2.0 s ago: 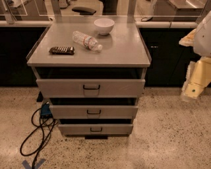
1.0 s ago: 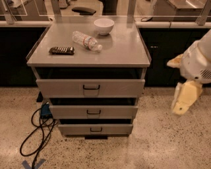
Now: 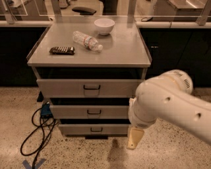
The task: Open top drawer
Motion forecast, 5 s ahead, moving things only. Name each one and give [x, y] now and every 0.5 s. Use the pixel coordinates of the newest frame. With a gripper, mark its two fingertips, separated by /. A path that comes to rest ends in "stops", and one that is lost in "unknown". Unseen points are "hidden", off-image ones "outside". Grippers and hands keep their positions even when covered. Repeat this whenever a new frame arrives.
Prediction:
robot gripper with yellow fingers: [130, 99]/[131, 148] [119, 99]/[118, 142] [121, 94]/[118, 136] [123, 89]/[120, 130] [119, 85]/[120, 124] [118, 83]/[120, 118] [123, 84]/[121, 115] [120, 83]/[119, 113] [119, 82]/[118, 111] [119, 78]/[117, 109] [118, 70]/[115, 104]

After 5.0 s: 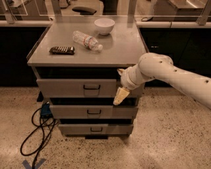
gray top drawer with black handle: [92, 79] [92, 79] [92, 79] [92, 79] [92, 79] [92, 80] [92, 80] [91, 81] [91, 82] [91, 85] [91, 88]
robot gripper with yellow fingers: [118, 70]/[115, 104] [121, 73]/[118, 106] [123, 74]/[119, 105] [124, 73]/[119, 102] [124, 74]/[118, 95] [121, 78]/[119, 91] [121, 80]/[118, 91] [120, 81]/[118, 92] [120, 82]/[118, 93] [121, 86]/[120, 95] [122, 90]/[121, 96]

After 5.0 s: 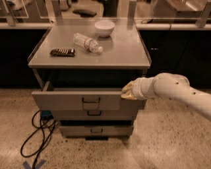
gray top drawer with black handle: [91, 88] [92, 84] stops
robot gripper with yellow fingers: [122, 90]/[121, 96] [125, 94]/[125, 98] [130, 97]/[130, 100] [134, 98]/[133, 102] [136, 92]/[133, 110] [138, 83]/[133, 118] [139, 79]/[133, 118] [132, 74]/[129, 111] [131, 73]/[129, 109] [128, 78]/[127, 102] [127, 84]/[126, 94]

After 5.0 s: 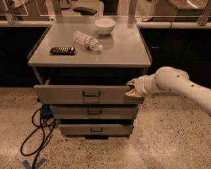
gray top drawer with black handle: [92, 83] [92, 84] [92, 84] [91, 86] [91, 90] [91, 91] [91, 92] [89, 95] [89, 96] [89, 98] [90, 101]
robot gripper with yellow fingers: [127, 84]/[126, 94] [127, 85]/[126, 94] [127, 85]/[126, 94] [127, 88]/[126, 97] [128, 93]/[126, 103] [128, 95]/[127, 105] [128, 97]/[127, 107] [127, 100]/[126, 111] [128, 102]/[127, 112] [129, 104]/[128, 115] [130, 109]/[129, 120]

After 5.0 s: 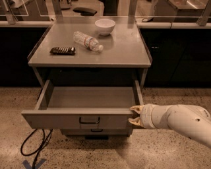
gray top drawer with black handle: [90, 101] [89, 103] [89, 106] [88, 107] [88, 108] [87, 110] stops
robot gripper with yellow fingers: [130, 109]/[129, 120] [131, 112]/[130, 123] [133, 116]/[131, 127] [133, 118]/[131, 129] [133, 119]/[132, 130] [134, 121]/[132, 133] [134, 123]/[133, 135] [135, 123]/[133, 135] [135, 123]/[133, 135] [137, 119]/[134, 140] [142, 107]/[137, 156]

